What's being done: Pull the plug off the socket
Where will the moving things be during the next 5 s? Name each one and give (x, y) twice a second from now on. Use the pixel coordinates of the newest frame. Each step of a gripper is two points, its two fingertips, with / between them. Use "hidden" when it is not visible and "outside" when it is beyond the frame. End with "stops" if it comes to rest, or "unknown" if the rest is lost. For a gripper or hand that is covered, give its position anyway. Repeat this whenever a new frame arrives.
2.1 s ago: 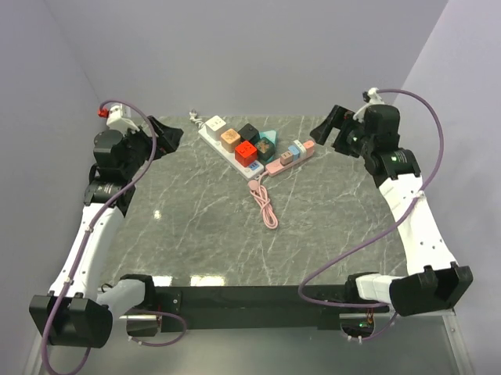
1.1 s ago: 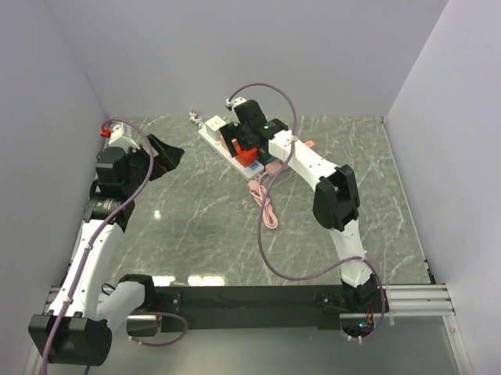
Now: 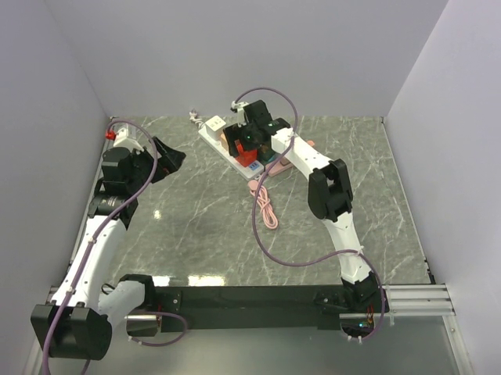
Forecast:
white power strip: (231, 152) (231, 152) (231, 152) (229, 182) (216, 190) (212, 191) (213, 190) (214, 189) (215, 188) (219, 188) (220, 188)
red cube plug: (246, 153) (246, 154) (246, 156) (242, 189) (231, 199) (227, 200) (236, 193) (249, 183) (301, 179) (360, 205) (368, 213)
tan cube plug: (230, 140) (230, 140) (230, 140) (231, 169) (222, 178) (219, 179) (222, 180) (225, 180) (227, 179) stops
white cube plug: (216, 127) (216, 127) (217, 127) (220, 152) (217, 161) (216, 162) (218, 161) (221, 160) (223, 159) (227, 159) (228, 159)
robot's left gripper: (163, 164)/(183, 154) (165, 165)/(184, 154) (169, 168)/(188, 157) (186, 180)/(202, 171) (199, 199)/(215, 189) (203, 201)/(215, 193) (209, 198)/(215, 194) (210, 197)/(215, 193) (211, 195)/(217, 192) (214, 195)/(219, 191) (216, 195)/(221, 192)
robot's right gripper: (231, 154)/(250, 145) (234, 155)/(251, 148) (239, 162)/(254, 156) (242, 195)/(258, 189) (221, 206)/(236, 208) (216, 203)/(230, 209) (218, 205)/(232, 210) (239, 188)/(252, 193) (289, 180)/(304, 188) (355, 199)/(365, 215) (362, 208)/(370, 224)

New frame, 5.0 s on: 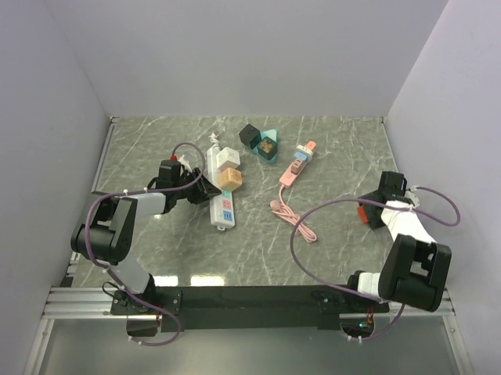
red cube plug: (368, 213) (364, 180) (359, 153) (354, 157) stops
tan cube plug: (231, 180) (231, 180) (231, 180) (231, 181) (232, 182) (232, 182) (233, 183) (235, 184) (235, 185) (238, 185) (274, 178)
robot's right gripper: (362, 206)/(370, 222) (358, 163)/(361, 178) (353, 144)/(355, 159) (347, 151)/(349, 167) (346, 158)/(350, 180) (345, 148)/(354, 170) (260, 171)/(280, 176) (233, 181)/(254, 181) (222, 184)/(242, 187) (225, 184)/(239, 187) (239, 175)/(251, 180)

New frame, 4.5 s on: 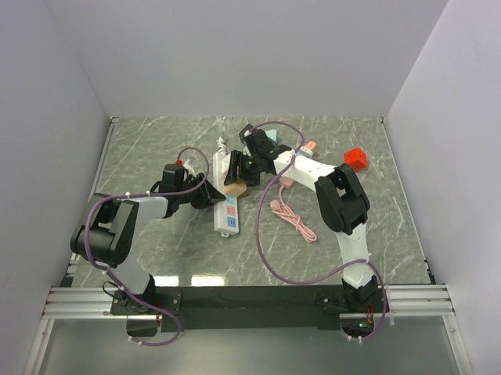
tan cube plug: (236, 185) (271, 178) (306, 171) (339, 181) (350, 179) (358, 176) (358, 175) (358, 176) (359, 176) hidden (359, 176)
robot's right gripper: (225, 184)/(239, 187) (238, 177)/(251, 182) (270, 166)/(280, 173) (340, 172)/(345, 187) (358, 176)/(361, 192) (360, 167)/(362, 183) (359, 166)/(361, 187) (366, 158)/(369, 181) (309, 157)/(321, 172) (245, 152)/(264, 156) (231, 161)/(250, 164)

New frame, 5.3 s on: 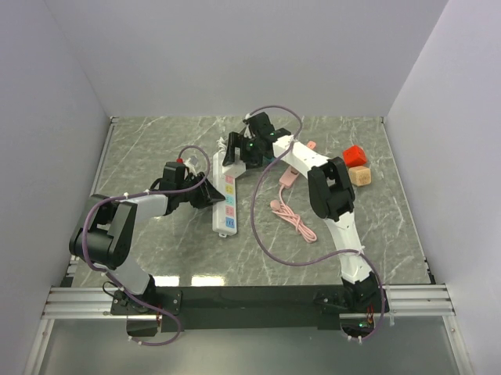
white power strip: (225, 193) (225, 195) (228, 205) (227, 206) (229, 207) (230, 208) (230, 209) (224, 202) stops
white cube plug: (234, 166) (233, 166) (236, 177) (236, 178) (241, 179) (245, 181) (246, 182) (279, 161) (335, 179) (367, 197) (367, 198)
robot's left gripper: (219, 201)/(224, 198) (215, 204)/(225, 198) (217, 198)/(227, 192) (221, 196)/(227, 193) (223, 196)/(228, 193) (226, 197)/(231, 194) (227, 197)/(232, 194) (217, 191)/(222, 188) stops
robot's right gripper: (223, 165)/(242, 169) (222, 169)/(235, 173) (224, 180)/(237, 183) (223, 180)/(237, 184) (230, 180)/(242, 184) (235, 180)/(247, 186) (237, 180)/(249, 187) (264, 153)/(275, 162) (332, 173)/(338, 187) (366, 188)/(369, 205) (364, 189)/(366, 205)

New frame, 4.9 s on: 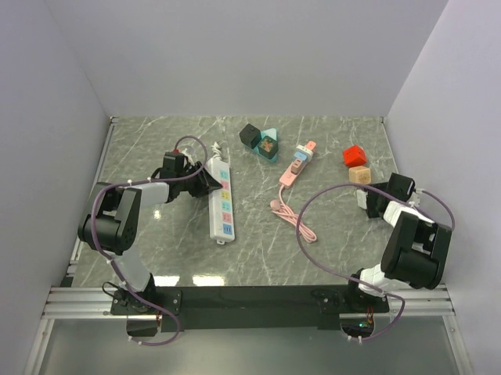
white power strip: (221, 200) (221, 200) (221, 200) (221, 200) (218, 198) (188, 181) (168, 178) (168, 180) (168, 180) (167, 181) (161, 183)
tan cube plug: (359, 176) (358, 172) (357, 166) (357, 166) (357, 166) hidden (357, 166) hidden hidden (357, 166) (357, 166)
white cube plug: (367, 199) (366, 191) (366, 184) (367, 187) (367, 187) hidden hidden hidden hidden hidden hidden
robot's left gripper: (215, 190)/(220, 187) (214, 191)/(220, 187) (215, 190)/(220, 186) (215, 190)/(220, 186) (214, 190)/(219, 187) (179, 172)/(184, 167) (154, 180)/(163, 168) (154, 190)/(160, 184) (192, 184)/(192, 184) (204, 190)/(204, 190) (191, 203)/(191, 203)
robot's right gripper: (364, 189)/(367, 206) (364, 180)/(364, 195) (362, 172)/(364, 192) (363, 181)/(367, 204) (346, 168)/(355, 190) (302, 173)/(319, 188) (290, 176)/(308, 188) (286, 174)/(301, 182) (288, 180)/(288, 180) (287, 181)/(287, 181) (283, 183)/(283, 183)

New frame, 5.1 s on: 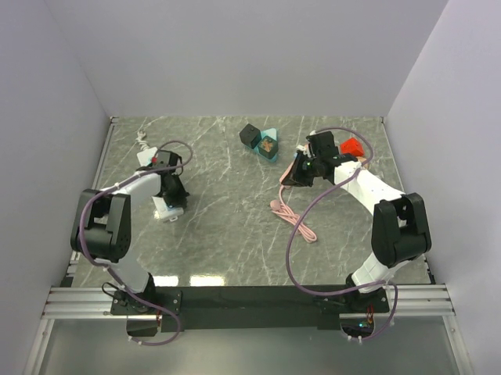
white power strip: (160, 184) (151, 187) stops
robot's left gripper: (185, 205)/(185, 205) (164, 202)/(164, 202) (169, 193)/(169, 193) (174, 189)/(176, 188) (175, 186)/(180, 183) (182, 186)/(197, 176) (185, 186)/(201, 176) (188, 186)/(202, 178) stops
robot's right gripper: (282, 183)/(282, 183) (280, 185)/(280, 185) (280, 183)/(280, 183) (280, 182)/(280, 182) (283, 170)/(283, 170) (292, 149)/(308, 156) (292, 162)/(308, 168) (294, 171)/(299, 173) (291, 169)/(304, 174) (293, 158)/(303, 162) (295, 165)/(305, 169)

